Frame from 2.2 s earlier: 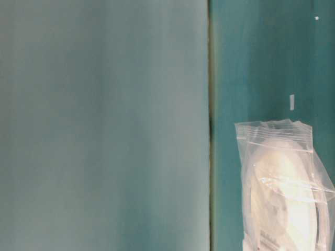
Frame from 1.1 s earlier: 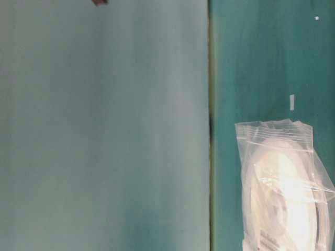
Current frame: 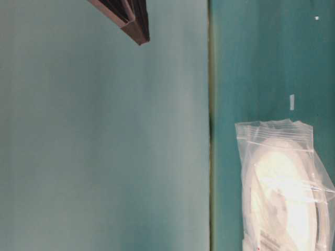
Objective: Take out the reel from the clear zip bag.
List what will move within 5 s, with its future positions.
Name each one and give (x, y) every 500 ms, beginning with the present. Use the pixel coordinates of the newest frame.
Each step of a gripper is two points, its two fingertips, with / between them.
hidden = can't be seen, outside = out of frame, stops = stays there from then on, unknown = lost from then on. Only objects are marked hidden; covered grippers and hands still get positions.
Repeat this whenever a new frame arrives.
black gripper: (141, 44)/(148, 41) (141, 44)/(149, 41) (141, 44)/(149, 41) (177, 37)/(184, 32) (223, 60)/(233, 45) (258, 96)/(267, 73) (263, 120)/(273, 97) (254, 133)/(269, 111) (244, 146)/(265, 125) (262, 158)/(278, 134) (272, 160)/(285, 132)

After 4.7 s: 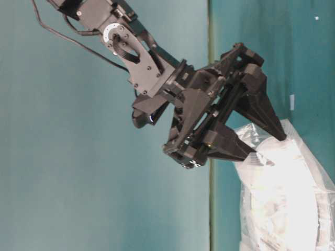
white plastic reel: (286, 209) (287, 209) (286, 212) (285, 217) (285, 220) (286, 220) (289, 196) (290, 158) (291, 121) (292, 101) (292, 79)
clear zip bag: (284, 197) (283, 198) (282, 199) (282, 202) (282, 203) (283, 203) (287, 200) (288, 199) (290, 198) stops
black gripper: (271, 164)/(284, 138) (272, 158)/(286, 129) (272, 164)/(290, 138) (273, 170)/(290, 148) (275, 170)/(283, 161) (280, 166)/(285, 158) (280, 138)/(286, 129) (281, 100)/(286, 92) (283, 62)/(286, 55) (284, 41)/(288, 33) (285, 19)/(288, 11)

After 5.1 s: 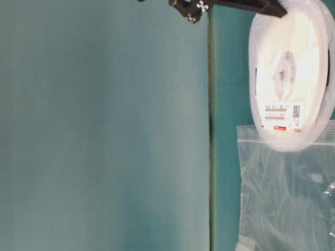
white plastic reel: (292, 75) (291, 54) (291, 41) stops

